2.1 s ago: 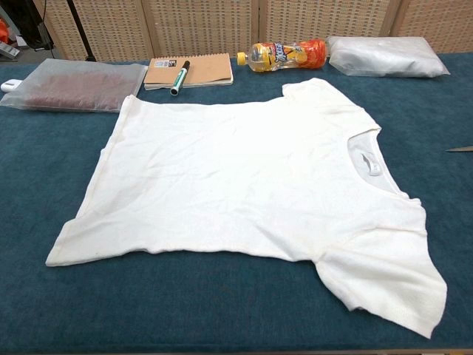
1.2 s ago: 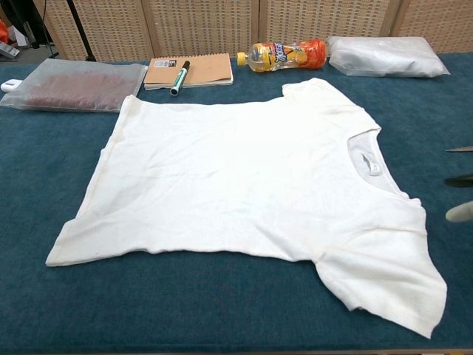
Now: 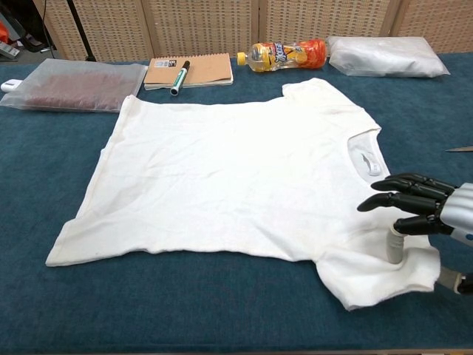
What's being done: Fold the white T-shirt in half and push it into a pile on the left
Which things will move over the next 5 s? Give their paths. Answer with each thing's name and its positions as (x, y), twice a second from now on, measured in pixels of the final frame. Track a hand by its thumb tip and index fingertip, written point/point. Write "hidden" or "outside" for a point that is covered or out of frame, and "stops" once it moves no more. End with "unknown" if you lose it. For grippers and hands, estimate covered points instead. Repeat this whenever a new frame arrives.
white T-shirt: (254, 183) (253, 183) (253, 182) (253, 181) (253, 181) (253, 181) (254, 179) (254, 178) (254, 179) (253, 209) (252, 220)
left robot hand: outside outside (0, 259)/(30, 197) (18, 264)/(53, 204) (43, 266)/(74, 218) (64, 263)/(83, 234) (66, 231)/(80, 227) (64, 220)/(77, 221) (37, 217)/(52, 218) (6, 262)/(13, 257) (4, 257)/(8, 253)
right robot hand: (428, 271)/(395, 263) (413, 256)/(400, 260) (418, 247)/(405, 251) (424, 240)/(410, 246) (428, 237)/(412, 243) (431, 234)/(414, 241) (432, 234)/(415, 240) (433, 234)/(418, 242) (448, 219)/(430, 234) (466, 255)/(443, 270) (461, 253)/(438, 269)

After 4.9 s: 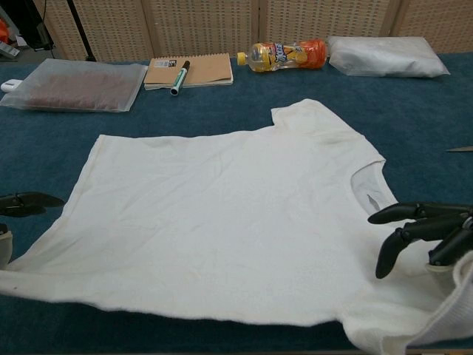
white T-shirt: (253, 226) (248, 197) (244, 174) (245, 164) (245, 161) stops
left robot hand: (0, 277)/(0, 271) (22, 178)/(38, 183) (70, 133)/(80, 133) (89, 127)/(96, 126) (101, 137)/(104, 126) (92, 120)/(102, 88) (64, 86)/(72, 42) (40, 74)/(45, 30) (30, 74)/(37, 30) (23, 91)/(35, 46) (36, 121)/(53, 83)
right robot hand: (472, 277)/(449, 294) (414, 156)/(395, 171) (361, 86)/(354, 81) (355, 87)/(348, 82) (350, 89)/(343, 84) (347, 84)/(340, 80) (342, 78)/(335, 74) (334, 85)/(326, 73) (324, 102)/(312, 50) (355, 80)/(340, 11) (469, 124)/(445, 30)

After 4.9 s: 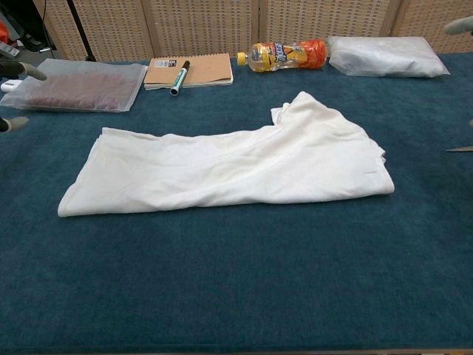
white T-shirt: (242, 160) (242, 160) (242, 160) (242, 160) (242, 160) (238, 160) (214, 155) (114, 150) (77, 149) (74, 151) (93, 146)
left robot hand: (28, 120)/(46, 78) (68, 126)/(82, 104) (92, 137)/(103, 124) (100, 143)/(109, 130) (100, 144)/(105, 133) (96, 139)/(98, 129) (64, 124)/(66, 113) outside outside outside (30, 71)/(36, 60)

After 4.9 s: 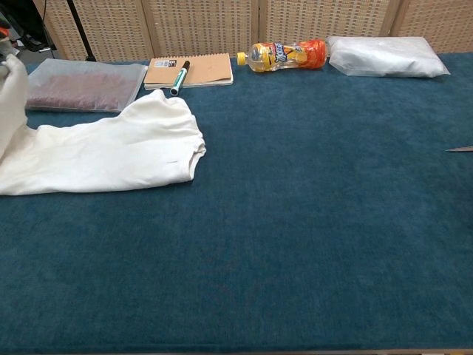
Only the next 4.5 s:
white T-shirt: (87, 146) (115, 143) (120, 144) stops
left robot hand: (7, 70)/(13, 58) (121, 79)/(125, 70) (152, 95)/(155, 87) (160, 106)/(172, 58) (87, 143)/(118, 89) (77, 158)/(105, 120) (84, 148)/(101, 133) (101, 120)/(115, 121) (133, 129)/(145, 136) (154, 134)/(177, 87)

